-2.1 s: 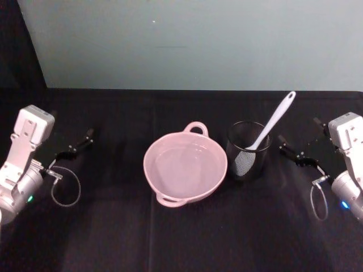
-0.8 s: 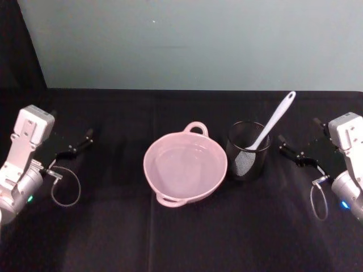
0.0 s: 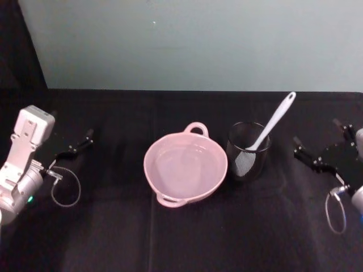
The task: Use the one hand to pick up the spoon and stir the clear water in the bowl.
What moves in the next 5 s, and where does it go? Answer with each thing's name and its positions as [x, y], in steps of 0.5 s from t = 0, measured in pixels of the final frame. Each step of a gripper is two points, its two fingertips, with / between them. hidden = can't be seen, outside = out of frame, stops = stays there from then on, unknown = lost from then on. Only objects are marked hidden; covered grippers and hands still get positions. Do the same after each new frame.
white spatula spoon: [264, 135] [264, 135] [264, 135] [264, 135] [264, 135] [264, 129] [263, 113] [261, 97] [260, 85] [260, 82] [240, 87]
robot's right gripper: [295, 141]/[332, 123] [280, 114]/[312, 107] [276, 98]/[298, 102] [271, 96]/[288, 102] [276, 96]/[284, 99] [280, 94]/[283, 94] [270, 71]/[273, 70] [260, 44]/[263, 42] [257, 36]/[260, 34] [257, 37]/[261, 35] [248, 39]/[252, 37]

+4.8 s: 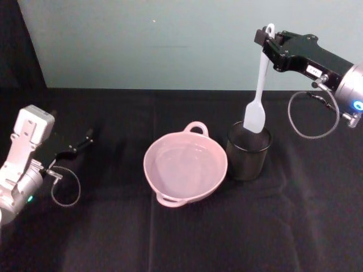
white spatula spoon: [260, 82] [210, 95] [180, 113] [177, 134] [181, 129] [187, 123] [192, 137] [173, 140] [176, 130] [195, 128] [183, 137]
robot's right gripper: [258, 37]/[261, 35] [205, 50]/[209, 48] [171, 75]/[174, 73] [168, 100]/[171, 98] [164, 92]/[167, 89] [185, 84]/[188, 82] [191, 99]/[194, 97] [163, 109]/[166, 106] [167, 92]/[170, 89] [196, 92]/[199, 90] [185, 109]/[188, 106]

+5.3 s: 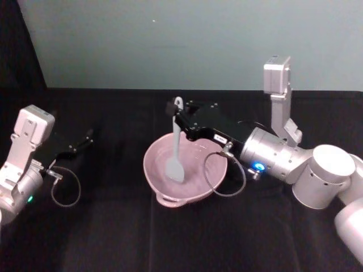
white spatula spoon: [176, 143] [179, 129] [197, 129] [196, 131] [180, 128] [172, 129] [174, 134] [177, 139] [174, 133] [175, 127] [184, 133]
robot's right gripper: [169, 108]/[172, 105] [169, 92]/[172, 90] [195, 89]/[198, 87] [190, 104]/[193, 102] [159, 104]/[161, 101] [173, 85]/[176, 83] [197, 90]/[200, 88] [183, 104]/[186, 102] [161, 99]/[164, 96] [173, 82]/[176, 80] [193, 92]/[196, 89]

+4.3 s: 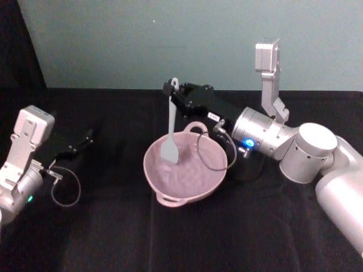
white spatula spoon: [171, 125] [181, 131] [190, 137] [170, 135] [189, 122] [202, 131] [176, 146] [171, 135] [195, 123] [192, 133] [178, 137]
robot's right gripper: [165, 87]/[168, 85] [189, 85]/[192, 83] [184, 100]/[187, 97] [162, 98]/[165, 95] [184, 85]/[187, 83] [197, 93]/[200, 91] [169, 110]/[172, 107] [160, 100]/[163, 97] [189, 87]/[192, 85] [187, 96]/[190, 94] [171, 98]/[174, 95]

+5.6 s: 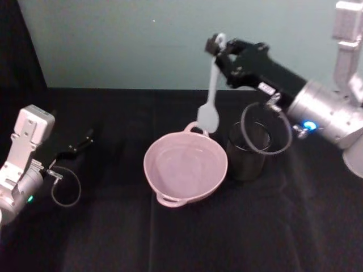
white spatula spoon: [212, 87] [259, 84] [257, 100] [256, 115] [255, 128] [260, 130] stops
robot's right gripper: [210, 44]/[214, 41] [261, 43]/[265, 41] [262, 66]/[266, 65] [260, 85]/[263, 84] [266, 90]/[269, 89] [267, 94]/[277, 94] [264, 106]/[284, 107] [279, 122]/[303, 123] [290, 128]/[321, 122] [278, 128]/[309, 112] [277, 129]/[308, 113]

